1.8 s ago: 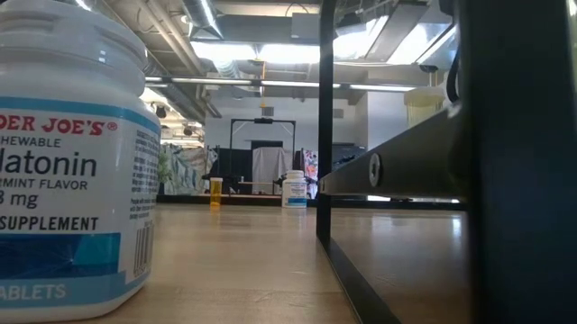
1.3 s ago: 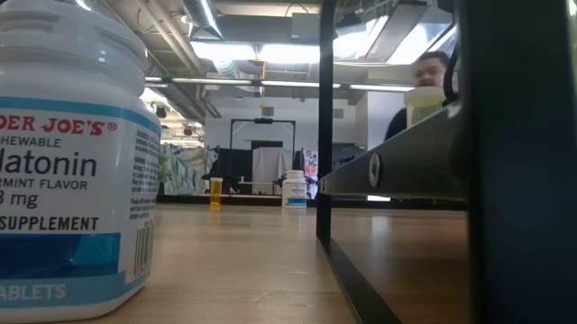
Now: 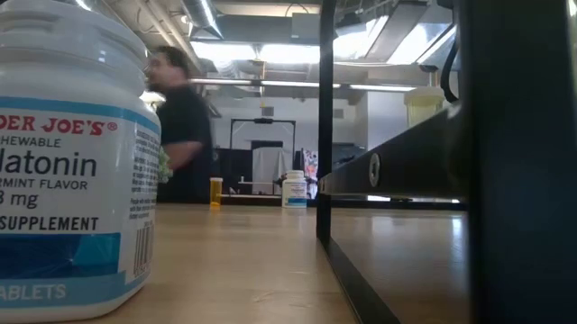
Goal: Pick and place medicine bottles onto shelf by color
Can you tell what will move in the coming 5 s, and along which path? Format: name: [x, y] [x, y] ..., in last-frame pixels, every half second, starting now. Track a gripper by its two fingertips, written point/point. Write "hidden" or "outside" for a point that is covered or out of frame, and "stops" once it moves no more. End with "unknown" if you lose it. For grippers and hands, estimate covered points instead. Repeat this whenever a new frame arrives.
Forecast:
robot's left gripper: outside outside outside outside outside outside outside outside [95, 49]/[114, 46] [85, 120]/[103, 121] [79, 162]/[96, 164]
robot's right gripper: outside outside outside outside outside outside/[451, 4] outside outside outside outside outside

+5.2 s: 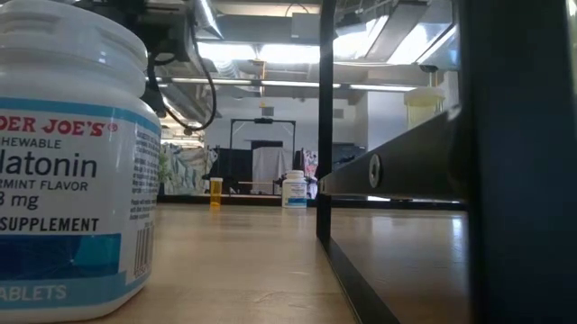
robot's left gripper: [85, 163]/[101, 164] [102, 109]/[115, 103] [91, 127]/[103, 117] [38, 183]/[49, 180] [67, 205]/[78, 204] [76, 206]/[88, 204] [82, 205]/[94, 203] [80, 209]/[87, 208] [81, 208]/[86, 207] [92, 170]/[94, 169] [169, 60]/[169, 55]

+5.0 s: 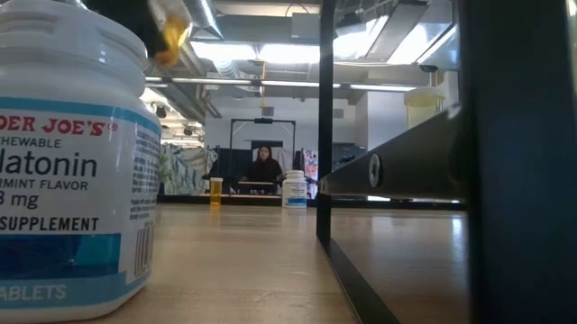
amber pill bottle with white cap: [171, 38] [204, 17] [324, 211] [338, 210] [352, 209] [358, 209] stops
robot's left gripper: [169, 60]/[169, 55] [200, 35]/[200, 30] [199, 35]/[199, 35] [205, 40]/[205, 40] [215, 61]/[215, 61] [256, 75]/[256, 75] [310, 91]/[310, 90] [343, 98]/[343, 98] [327, 113]/[327, 113] [320, 117]/[320, 117] [318, 118]/[318, 118]
robot's right gripper: outside outside outside/[230, 8] [285, 7]/[275, 23] outside/[334, 16] [373, 20]/[371, 35] [398, 43]/[398, 59] [414, 69]/[413, 82] [416, 84]/[412, 96] [383, 136]/[383, 145] [382, 201]/[384, 206]

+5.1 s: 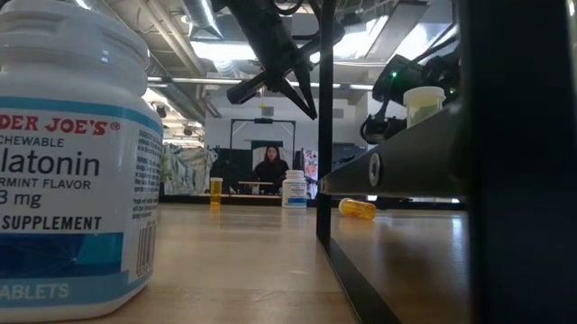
amber pill bottle with white cap: [358, 209] [347, 209] [343, 209] [345, 209] [340, 209] [326, 209] [318, 209] stops
robot's left gripper: [318, 118]/[318, 118] [318, 118]/[318, 118] [318, 118]/[318, 118] [316, 120]/[316, 119] [314, 121]/[314, 121] [310, 123]/[310, 123] [296, 130]/[297, 130] [310, 151]/[310, 150] [324, 183]/[324, 183] stops
robot's right gripper: [377, 205]/[379, 209] [361, 211]/[364, 215] [347, 198]/[349, 203] [377, 206]/[372, 204] [357, 219]/[351, 216] [335, 200]/[331, 198] [360, 146]/[355, 149] [398, 88]/[387, 97] [428, 51]/[410, 65] stops

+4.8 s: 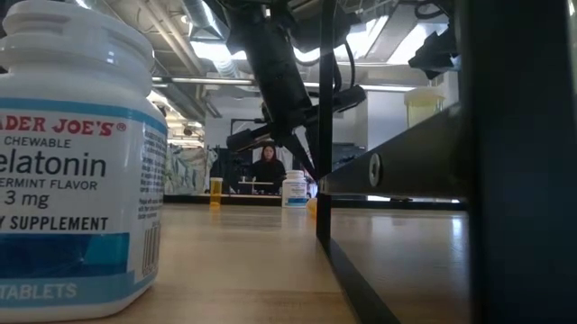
amber pill bottle with white cap: [317, 209] [317, 209] [317, 209] [313, 208] [287, 206] [281, 206] stops
robot's left gripper: [323, 182]/[323, 182] [330, 178]/[336, 175] [321, 182]/[344, 170] [319, 196]/[344, 185] [318, 200]/[342, 189] [291, 174]/[307, 170] [271, 180]/[269, 183] [274, 194]/[270, 199] [277, 205]/[273, 210] [278, 209]/[274, 215] [269, 212]/[266, 217]

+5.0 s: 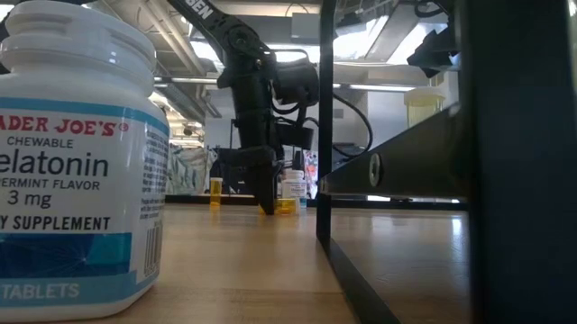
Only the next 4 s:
amber pill bottle with white cap: [279, 206] [280, 205] [289, 192] [313, 145] [336, 97] [344, 88] [353, 79] [356, 76] [356, 76]
robot's left gripper: [269, 212]/[266, 217] [267, 213]/[266, 216] [284, 199]/[284, 201] [303, 154]/[304, 154] [333, 101]/[335, 99] [349, 87]/[352, 84] stops
robot's right gripper: [426, 49]/[408, 63] [426, 49]/[408, 63] [426, 49]/[408, 62] [424, 47]/[408, 62] [403, 69]/[396, 83] [384, 71]/[375, 83] [372, 68]/[363, 81] [366, 74]/[360, 82] [365, 73]/[360, 81]

